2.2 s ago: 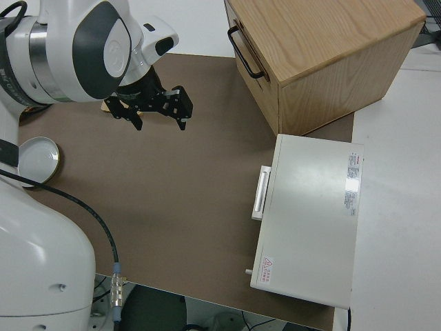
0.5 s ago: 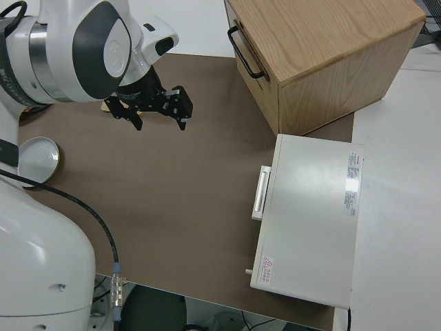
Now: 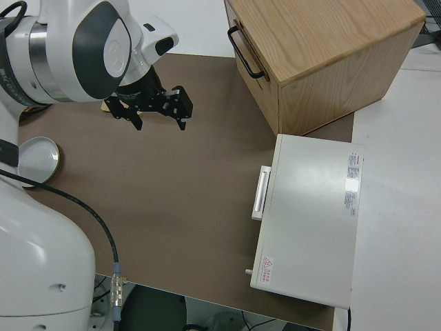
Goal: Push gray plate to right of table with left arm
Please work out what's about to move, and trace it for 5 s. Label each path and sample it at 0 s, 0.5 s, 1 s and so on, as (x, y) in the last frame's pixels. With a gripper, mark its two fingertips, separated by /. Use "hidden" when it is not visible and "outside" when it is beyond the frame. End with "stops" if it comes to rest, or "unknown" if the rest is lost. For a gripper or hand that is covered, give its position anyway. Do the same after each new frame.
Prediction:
gray plate: (35, 162) (35, 162) (35, 162) (35, 162) (35, 162) (36, 165) (42, 167) (63, 172) (85, 177) (103, 180) (119, 182)
left gripper: outside outside outside outside (18, 169)/(19, 166) (18, 168)/(19, 165) (23, 168)/(25, 165) (43, 173)/(45, 170) (64, 179)/(65, 175) (81, 183)/(82, 179) (96, 186)/(97, 182)

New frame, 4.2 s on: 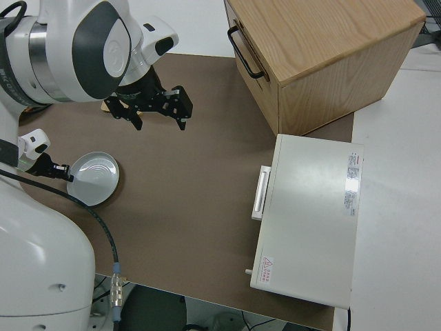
gray plate: (93, 179) (109, 181) (125, 183) (139, 185) (148, 187) (156, 188) (161, 189) stops
left gripper: (72, 181)/(73, 177) (87, 184)/(88, 180) (102, 187)/(104, 183) (115, 190)/(117, 186) (124, 192)/(125, 187) (133, 193)/(134, 189) (137, 193)/(138, 189) (138, 192)/(139, 188) (135, 189)/(137, 185) (112, 176)/(113, 172) outside

